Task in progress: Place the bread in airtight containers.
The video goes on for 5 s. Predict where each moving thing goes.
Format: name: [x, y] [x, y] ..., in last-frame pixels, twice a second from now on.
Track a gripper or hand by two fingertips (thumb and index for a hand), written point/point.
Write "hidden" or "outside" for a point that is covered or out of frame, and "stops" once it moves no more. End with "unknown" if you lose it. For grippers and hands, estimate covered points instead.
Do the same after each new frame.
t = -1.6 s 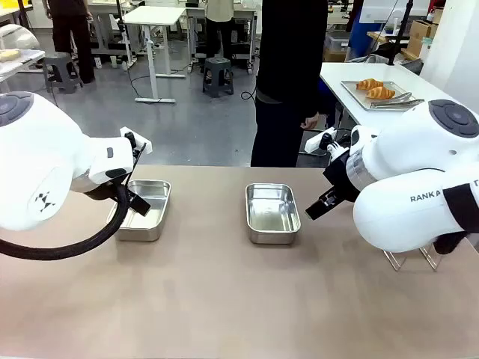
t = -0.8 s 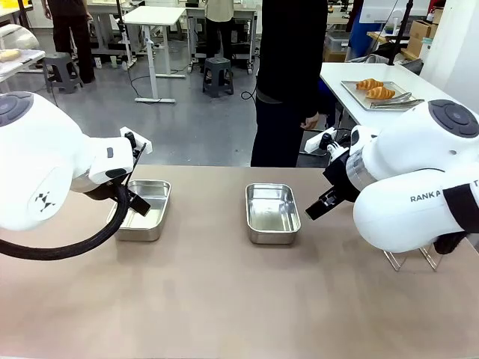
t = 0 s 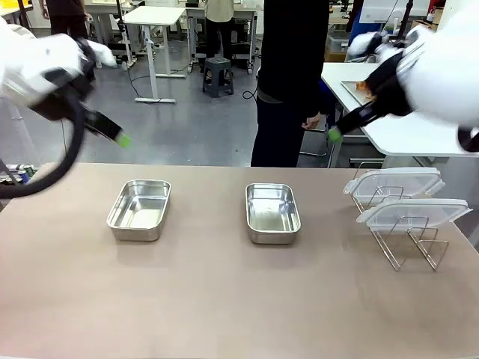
golden croissant: [380, 93] [380, 93] [380, 93] [380, 93] [380, 93] [380, 93] [379, 92] [376, 90] [360, 78] [337, 73] [297, 81]
golden croissant: [369, 85] [369, 85] [369, 85] [369, 85] [369, 85] [369, 85] hidden hidden [350, 65] [347, 69] [323, 81]
metal baking tray: [384, 96] [384, 96] [384, 96] [384, 96] [384, 96] [384, 96] [384, 95] [380, 92] [364, 81] [343, 78] [304, 87]
metal tongs: hidden hidden hidden [398, 102] [398, 102] [398, 102] [398, 101] [394, 99] [374, 87] [337, 80] [281, 85]
hand on the left: [303, 126]/[309, 129] [303, 126]/[309, 129] [304, 126]/[310, 129] [304, 126]/[310, 129] [305, 126]/[311, 129] [344, 103]/[338, 109] [371, 104]/[368, 111] [388, 103]/[386, 110] [361, 93]/[358, 99] [319, 85]/[318, 91] [261, 85]/[260, 92]
hand on the right: outside outside outside outside outside outside outside outside [347, 58]/[352, 61] [349, 62]/[354, 66] [334, 75]/[339, 80]
robot's left gripper: [128, 146]/[102, 133] [21, 122]/[12, 114] outside outside stops
robot's right gripper: [360, 126]/[332, 137] [454, 114]/[446, 123] outside outside stops

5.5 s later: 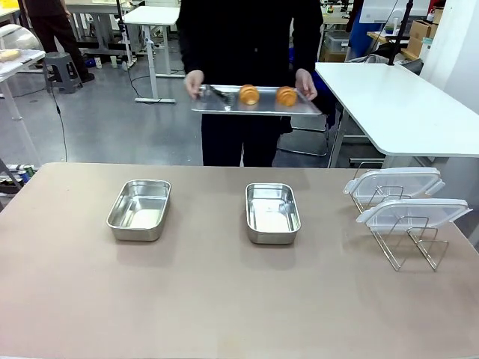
golden croissant: [249, 95] [225, 100] [212, 104] [215, 105] [219, 107] [210, 109] [204, 109] [207, 110] stops
golden croissant: [286, 96] [266, 103] [256, 108] [258, 109] [261, 111] [252, 111] [246, 108] [250, 109] stops
metal baking tray: [255, 100] [229, 107] [215, 112] [218, 113] [222, 114] [213, 115] [207, 115] [211, 115] stops
metal tongs: [219, 96] [185, 101] [166, 104] [170, 105] [174, 107] [166, 109] [161, 113] [165, 113] stops
hand on the left: [197, 92]/[195, 99] [168, 95]/[164, 101] [153, 97]/[148, 103] [157, 98]/[152, 104] [161, 99]/[156, 105] [151, 100]/[146, 106] [145, 106]/[141, 111] [149, 106]/[145, 111] stops
hand on the right: [307, 91]/[311, 99] [291, 99]/[293, 107] [283, 104]/[284, 112] [285, 106]/[286, 114] [287, 108]/[288, 117] [278, 108]/[279, 117] [271, 107]/[273, 114] [273, 107]/[277, 115] stops
robot's left gripper: outside outside outside outside outside [65, 113]/[42, 110] [88, 128]/[54, 131] [91, 132]/[58, 136] [121, 160]/[89, 161] [128, 179]/[96, 176] [128, 199]/[95, 196]
robot's right gripper: outside outside outside outside outside [401, 104]/[381, 109] [356, 153]/[329, 158] [350, 157]/[323, 160] [320, 175]/[285, 178] [314, 188]/[278, 189] [316, 209]/[281, 211]

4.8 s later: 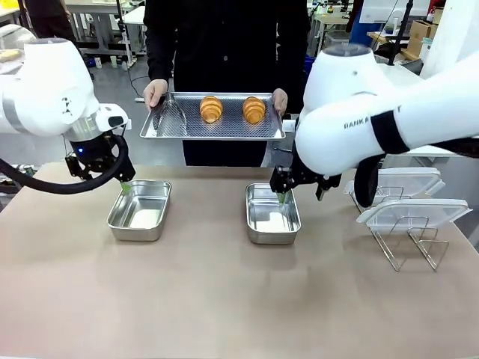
stainless steel container: [139, 210] [139, 210] [139, 210] [136, 211] [132, 212] [132, 196] [133, 177] [132, 159] stops
stainless steel container: [272, 214] [272, 214] [272, 214] [275, 214] [278, 214] [281, 197] [287, 179] [299, 167] stops
golden croissant: [211, 109] [210, 109] [209, 109] [208, 108] [207, 108] [208, 107] [209, 106] [210, 105] [205, 105] [200, 109] [183, 99]
golden croissant: [254, 110] [252, 109] [252, 109] [252, 108] [251, 108] [251, 107] [252, 107] [254, 106] [249, 106] [243, 110] [243, 111]
metal baking tray: [214, 116] [213, 116] [213, 115] [212, 115] [211, 114] [212, 114] [213, 113] [213, 113] [208, 113] [203, 116] [204, 118]
metal tongs: [168, 113] [167, 113] [167, 112] [166, 112] [166, 111] [166, 111] [167, 110] [168, 109] [165, 102] [185, 95] [181, 81]
hand on the left: [153, 105]/[148, 110] [152, 105]/[147, 111] [151, 105]/[147, 111] [151, 104]/[146, 110] [151, 103]/[145, 109] [151, 102]/[146, 108] [155, 99]/[146, 107] [164, 93]/[144, 108] [173, 94]/[153, 99] [191, 86]/[172, 92] [185, 72]/[167, 78]
hand on the right: [278, 108]/[281, 115] [276, 107]/[279, 115] [276, 106]/[279, 114] [275, 105]/[279, 114] [274, 105]/[278, 114] [275, 105]/[279, 113] [276, 105]/[280, 112] [278, 104]/[281, 112] [273, 106]/[277, 113] [268, 110]/[272, 117] [267, 110]/[272, 118]
robot's left gripper: [127, 192]/[95, 188] [128, 206]/[97, 202] [118, 212]/[109, 211] [116, 212]/[111, 211] [115, 212]/[113, 212] [116, 206]/[114, 205] [114, 173]/[112, 174] [113, 164]/[112, 164] stops
robot's right gripper: [316, 199]/[280, 201] [316, 217]/[282, 218] [317, 220]/[286, 219] [307, 222]/[293, 221] [300, 222]/[298, 222] [301, 214]/[299, 214] [313, 176]/[311, 176] [323, 173]/[321, 173] stops

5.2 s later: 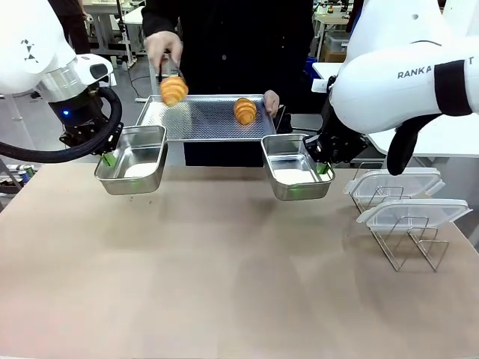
stainless steel container: [132, 161] [132, 161] [132, 161] [132, 161] [132, 161] [132, 161] [123, 177] [115, 195] [116, 214] [118, 222] [118, 222]
golden croissant: [174, 91] [140, 156] [142, 162] [142, 162] [142, 162] [142, 162] [132, 178] [125, 195] [127, 215] [128, 224] [128, 224]
golden croissant: [245, 111] [254, 108] [257, 109] [250, 109] [234, 104] [219, 103] [235, 101] [248, 100] [251, 103] [263, 108] [293, 156]
metal baking tray: [206, 118] [216, 118] [219, 120] [214, 117] [193, 110] [182, 109] [196, 107] [209, 107] [213, 114] [217, 112] [221, 110]
metal tongs: [171, 73] [141, 123] [141, 114] [165, 101] [149, 105] [137, 105] [157, 96] [187, 89] [239, 85] [251, 91] [278, 121]
hand on the left: [176, 65]/[157, 70] [153, 105]/[129, 109] [154, 99]/[128, 104] [173, 94]/[152, 99] [161, 99]/[138, 101] [147, 99]/[125, 99] [166, 90]/[146, 94] [191, 82]/[174, 89] [230, 72]/[219, 84] [241, 74]/[230, 87] [272, 94]/[257, 111]
hand on the right: [269, 109]/[272, 117] [275, 104]/[280, 109] [279, 105]/[283, 111] [274, 105]/[278, 112] [258, 102]/[261, 109] [243, 102]/[247, 110] [259, 100]/[262, 106] [271, 98]/[275, 103] [274, 101]/[278, 107] [278, 100]/[282, 105] [280, 99]/[283, 103]
robot's left gripper: [114, 165]/[112, 165] [114, 165]/[112, 165] [114, 165]/[112, 165] [114, 165]/[112, 165] [114, 165]/[112, 165] [114, 165]/[112, 165] [112, 168]/[110, 168] [93, 202]/[91, 202] [99, 220]/[97, 220] [111, 222]/[84, 224] [110, 201]/[75, 202]

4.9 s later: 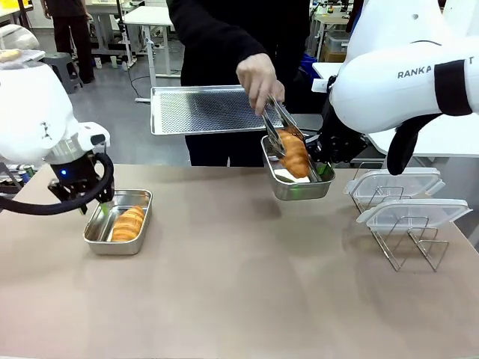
stainless steel container: [297, 168] [297, 168] [297, 168] [297, 168] [295, 174] [287, 194] [280, 213] [278, 220] stops
golden croissant: [293, 153] [294, 168] [294, 168] [294, 168] [292, 175] [286, 196] [279, 216] [277, 222] stops
metal baking tray: [220, 110] [222, 111] [197, 108] [171, 105] [173, 101] [208, 89] [267, 77] [314, 69] [340, 63] [366, 66] [385, 77]
metal tongs: [280, 124] [272, 108] [200, 106] [127, 104] [119, 97] [159, 88] [236, 79] [313, 73] [344, 70] hidden [403, 79]
hand on the left: [273, 96]/[259, 114] [266, 85]/[249, 101] [201, 87]/[183, 99] [135, 88]/[118, 98] [113, 85]/[102, 94] [144, 82]/[138, 88] [211, 80]/[212, 90] [289, 82]/[294, 90] [337, 77]/[338, 83] [368, 76]/[365, 82] [390, 86]/[386, 93]
hand on the right: [279, 99]/[283, 103] [282, 99]/[285, 104] [259, 97]/[263, 104] [237, 96]/[240, 103] [240, 95]/[244, 102] [265, 79]/[270, 84] [294, 61]/[301, 63] [310, 47]/[319, 49] [319, 44]/[328, 45] [341, 47]/[348, 50] [352, 51]/[358, 55]
robot's left gripper: [112, 212]/[79, 213] [83, 151]/[57, 151] outside outside outside stops
robot's right gripper: [322, 173]/[320, 173] [322, 173]/[320, 173] [322, 173]/[320, 173] [322, 173]/[320, 173] [322, 173]/[320, 173] [310, 202]/[308, 202] [302, 221]/[301, 221] [314, 225]/[287, 224] [327, 184]/[294, 178] [345, 115]/[317, 107] [394, 131]/[392, 137]

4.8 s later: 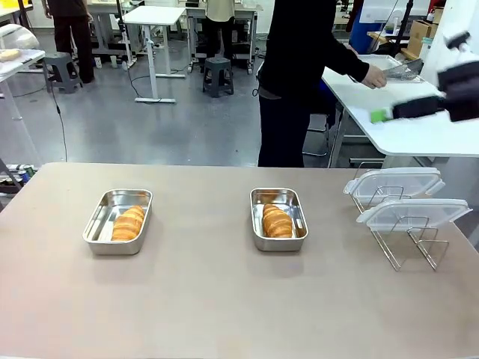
metal baking tray: [382, 71] [389, 86] [392, 93] stops
metal tongs: [400, 71] [406, 90] [406, 99] stops
translucent white plastic lid: [414, 214] [414, 214] [414, 214] [414, 214] [414, 214] [414, 214] [414, 214] [414, 214] [418, 209] [424, 202] [430, 194]
hand on the left: [385, 80]/[380, 87] [399, 94]/[394, 102] [403, 102]/[399, 110] [365, 110]/[365, 117] [314, 120]/[319, 124] [316, 122]/[322, 126] [310, 121]/[316, 124] [296, 123]/[297, 127] [272, 129]/[269, 134] [240, 133]/[238, 139] [209, 138]/[208, 145]
hand on the right: [352, 51]/[358, 55] outside outside outside outside outside outside [309, 105]/[308, 109] [306, 115]/[305, 120] [301, 131]/[299, 137] [296, 147]/[294, 154]
robot's right gripper: [380, 119]/[368, 116] [390, 131]/[390, 145] [393, 136]/[393, 146] [395, 136]/[394, 147] [403, 153]/[417, 182] [413, 171]/[433, 208] [411, 177]/[427, 212] [408, 195]/[419, 216] [410, 203]/[417, 217] [417, 209]/[420, 214] [435, 193]/[438, 199]

